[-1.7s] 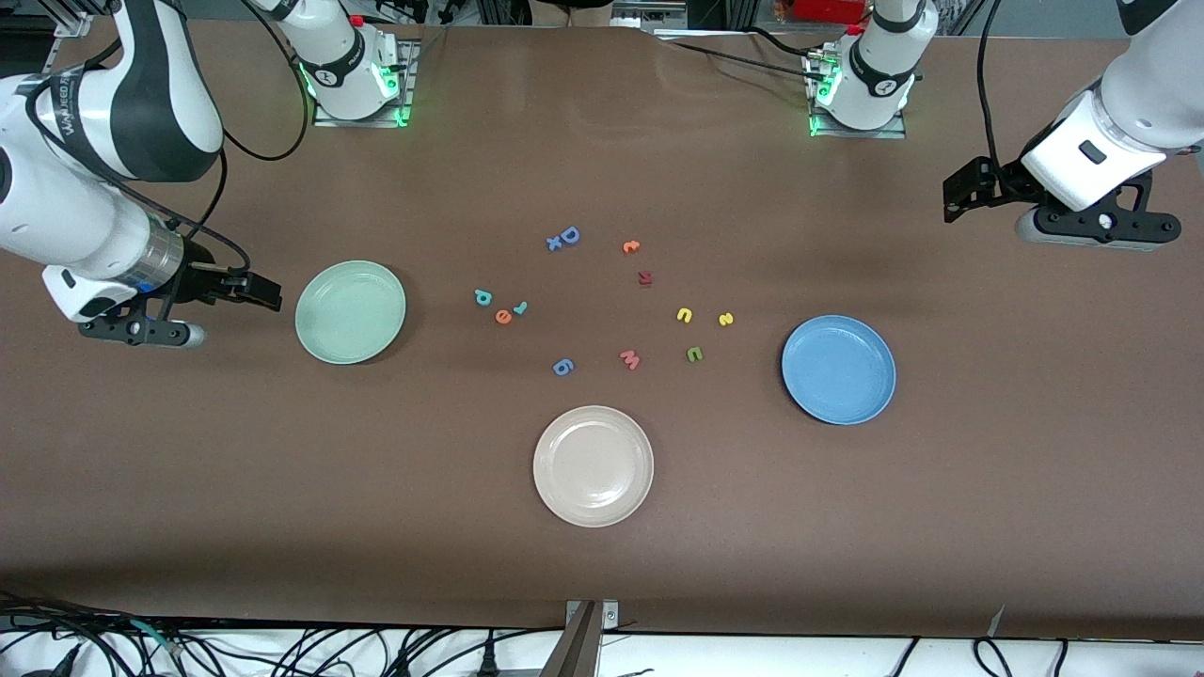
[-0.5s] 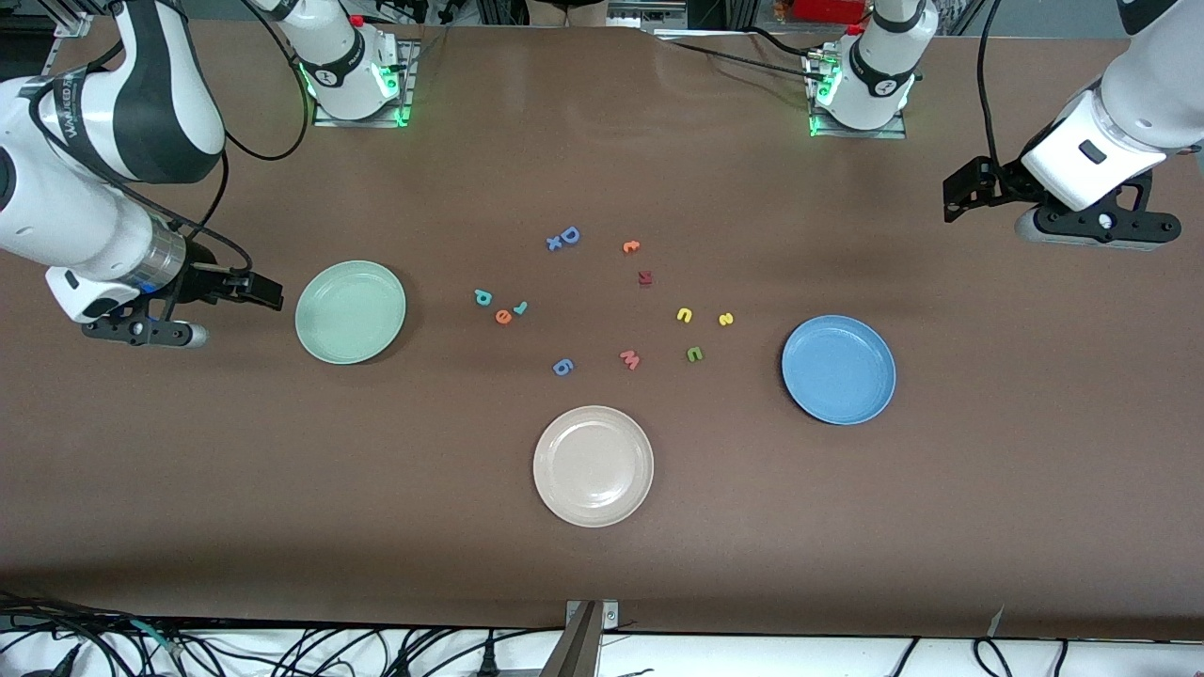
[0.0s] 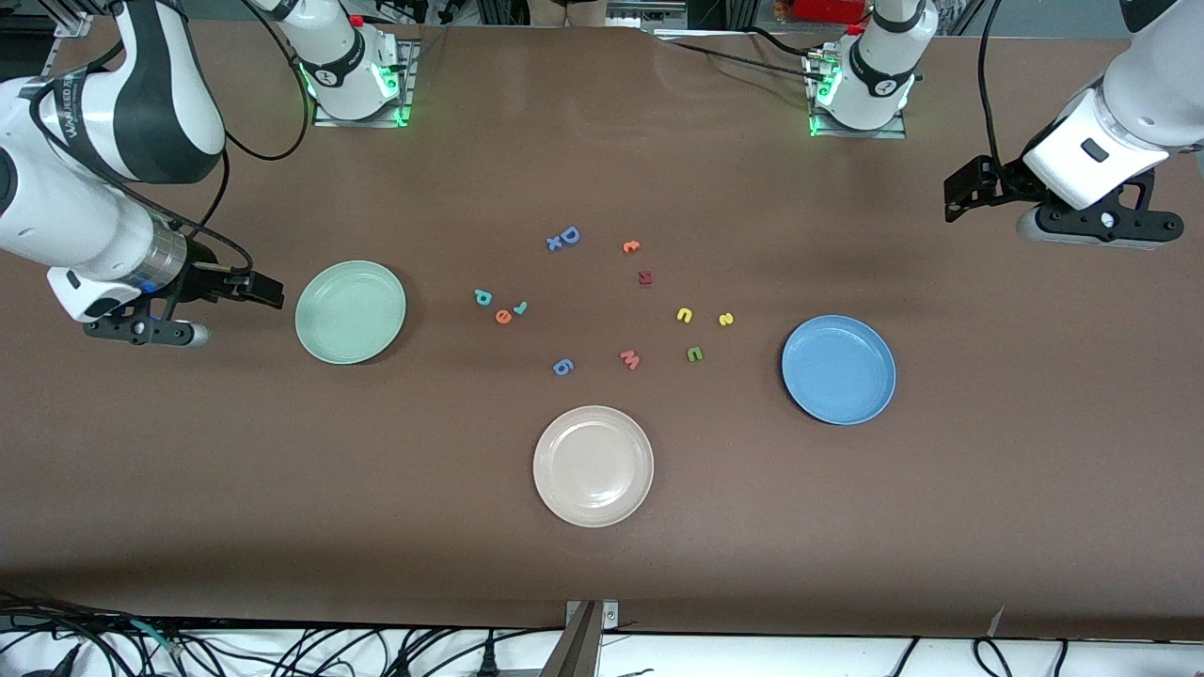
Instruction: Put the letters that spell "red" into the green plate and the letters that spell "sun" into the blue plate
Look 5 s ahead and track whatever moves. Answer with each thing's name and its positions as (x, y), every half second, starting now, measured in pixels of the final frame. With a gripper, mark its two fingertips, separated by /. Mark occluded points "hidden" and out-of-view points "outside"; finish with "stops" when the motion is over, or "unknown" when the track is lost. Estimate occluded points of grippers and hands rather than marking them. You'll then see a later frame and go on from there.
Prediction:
robot's right gripper: (219, 297)/(278, 303) (223, 296)/(281, 302) (223, 297)/(281, 302) (224, 297)/(282, 302) (251, 296)/(309, 303) (320, 295)/(377, 303) (394, 301)/(448, 309) (428, 299)/(477, 306) (446, 294)/(492, 301) (458, 295)/(495, 300) (463, 298)/(494, 302)

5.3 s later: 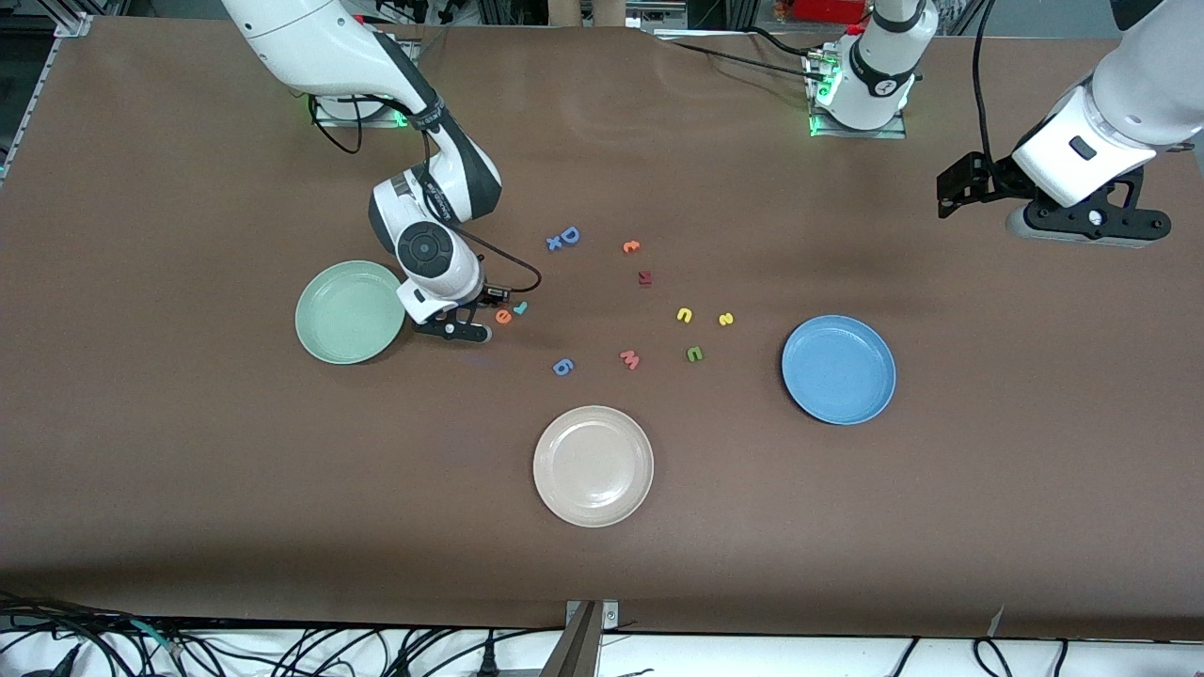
robot's left gripper: (943, 210)/(1017, 218) (936, 209)/(1010, 217) (918, 205)/(992, 215) (917, 205)/(989, 215) (883, 200)/(953, 213) (824, 237)/(887, 254) (757, 278)/(812, 298) (712, 304)/(763, 321) (704, 310)/(751, 324) (706, 307)/(749, 320) (703, 307)/(737, 317)
robot's right gripper: (463, 298)/(494, 302) (472, 298)/(492, 301) (474, 298)/(490, 300) (446, 295)/(462, 297) (332, 303)/(348, 303) (324, 298)/(339, 297) (321, 297)/(347, 296) (313, 302)/(348, 301) (326, 301)/(374, 301) (392, 290)/(442, 300) (437, 296)/(484, 311)

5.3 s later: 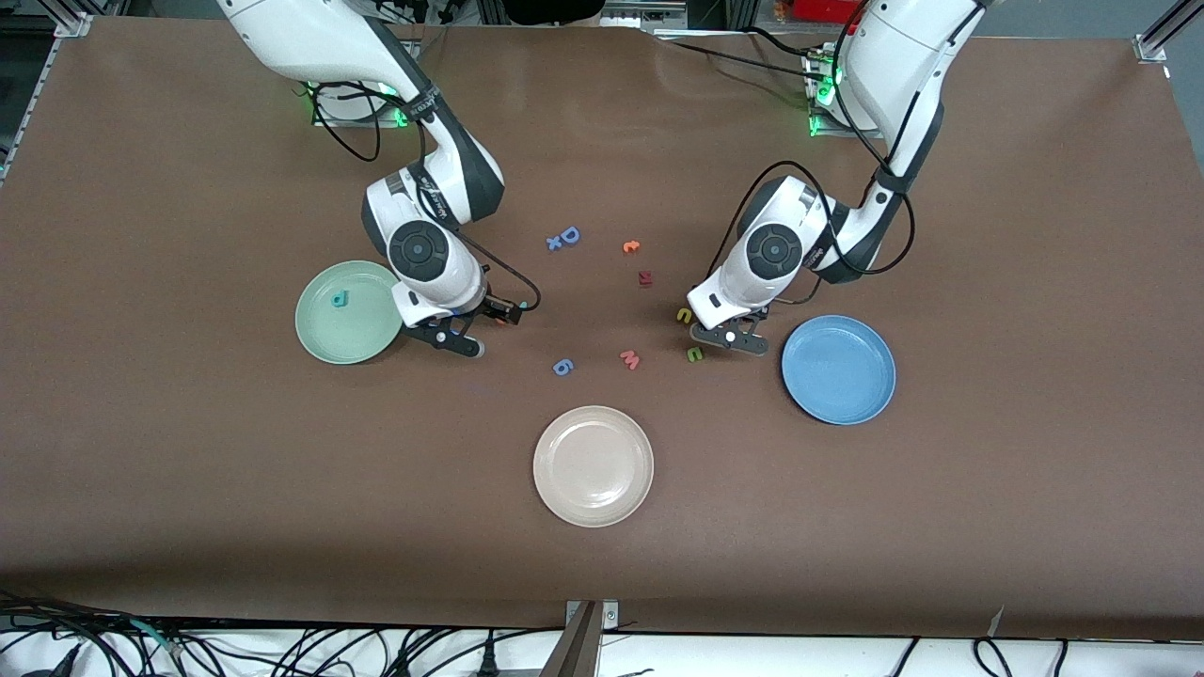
robot's left gripper: (710, 311)/(726, 315) (712, 311)/(726, 314) (751, 308)/(766, 312) (819, 344)/(834, 350) (809, 360)/(825, 367) (791, 352)/(838, 373) (713, 316)/(756, 335) (670, 306)/(703, 322) (664, 306)/(696, 320) (677, 313)/(690, 319) (714, 319)/(728, 325)
robot's right gripper: (461, 303)/(506, 318) (474, 311)/(517, 326) (480, 311)/(520, 325) (488, 314)/(517, 324) (495, 316)/(514, 323) (498, 318)/(512, 322) (487, 315)/(501, 320) (414, 312)/(429, 316) (345, 311)/(361, 312) (357, 296)/(371, 297) (350, 286)/(379, 288)

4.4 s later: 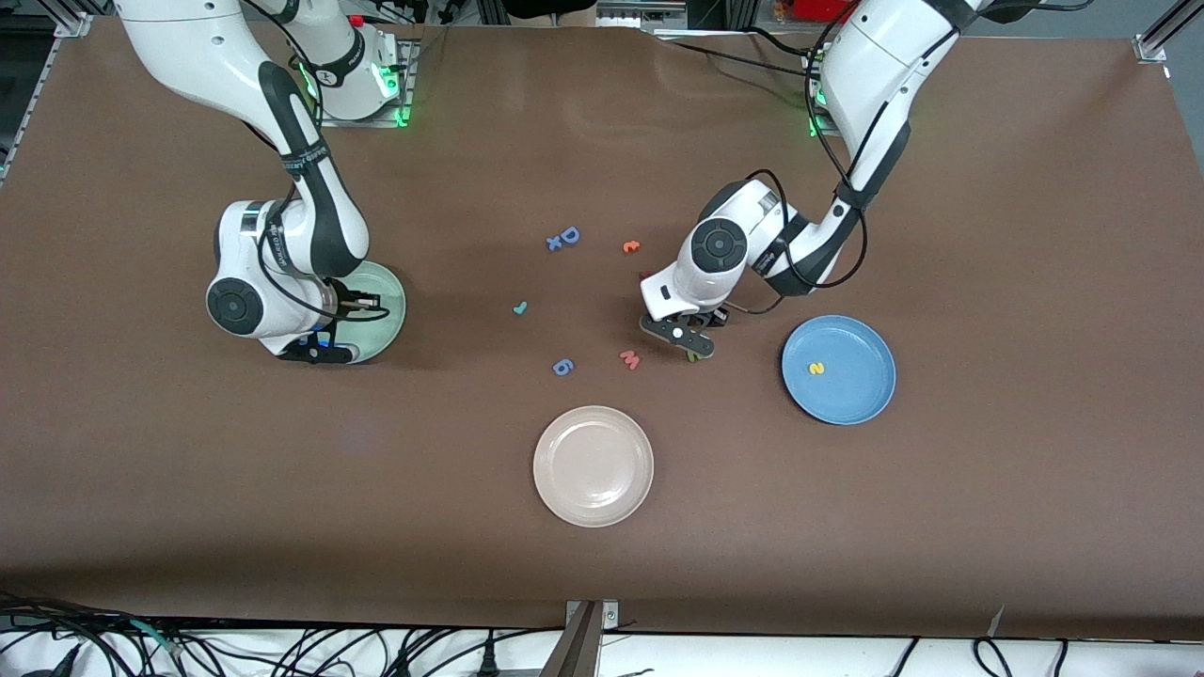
robot's left gripper: (677, 313)/(689, 318) (704, 317)/(717, 323) (809, 349)/(822, 357) (836, 347)/(848, 355) (827, 342)/(858, 363) (788, 330)/(833, 357) (703, 327)/(754, 333) (675, 346)/(722, 347) (684, 351)/(711, 352) (681, 353)/(706, 353) (688, 355)/(701, 355)
robot's right gripper: (356, 299)/(371, 300) (352, 286)/(378, 288) (356, 290)/(395, 295) (417, 282)/(462, 296) (475, 293)/(518, 310) (495, 298)/(534, 315) (513, 305)/(531, 313) (517, 307)/(527, 312) (510, 309)/(521, 313) (499, 307)/(510, 312) (508, 303)/(519, 308)

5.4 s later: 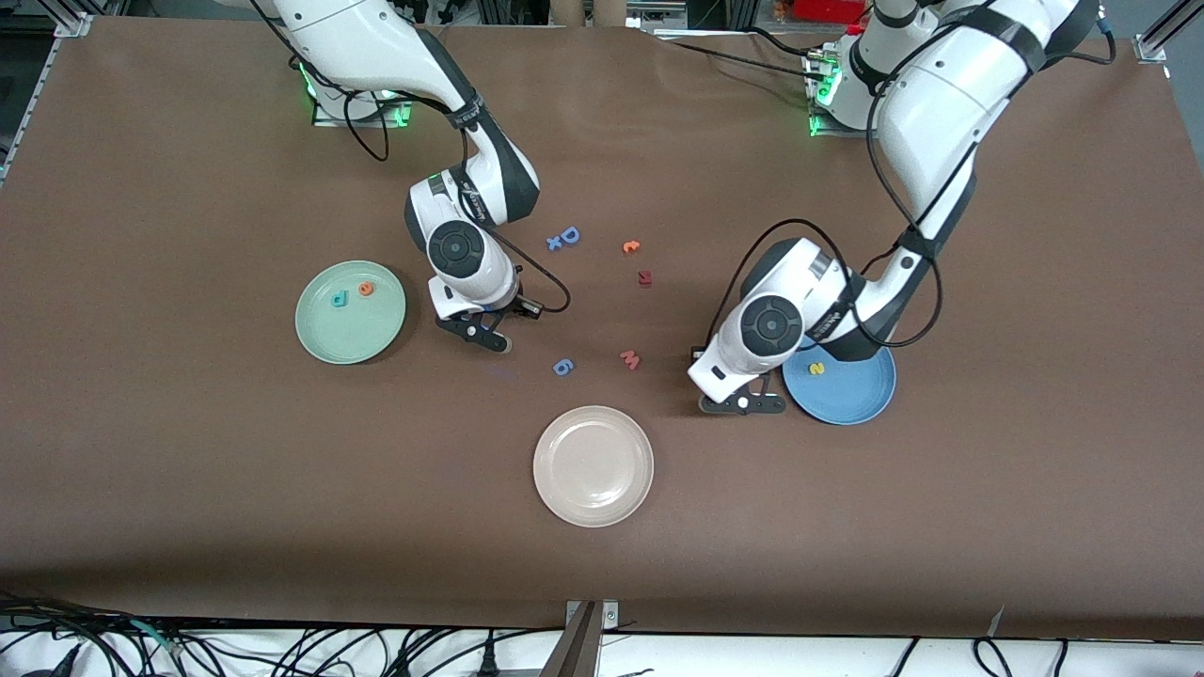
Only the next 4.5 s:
robot's left gripper: (717, 360)/(731, 361) (780, 376)/(795, 379) (836, 385)/(850, 389) (839, 383)/(869, 391) (821, 377)/(874, 393) (845, 354)/(908, 372) (925, 299)/(1001, 310) (950, 285)/(1026, 290) (943, 250)/(1017, 254) (936, 246)/(1009, 252)
robot's right gripper: (511, 306)/(522, 311) (513, 308)/(524, 313) (512, 307)/(526, 313) (511, 306)/(526, 312) (518, 309)/(522, 311) (501, 310)/(505, 312) (389, 310)/(395, 311) (334, 312)/(339, 312) (331, 312)/(361, 314) (281, 299)/(334, 305)

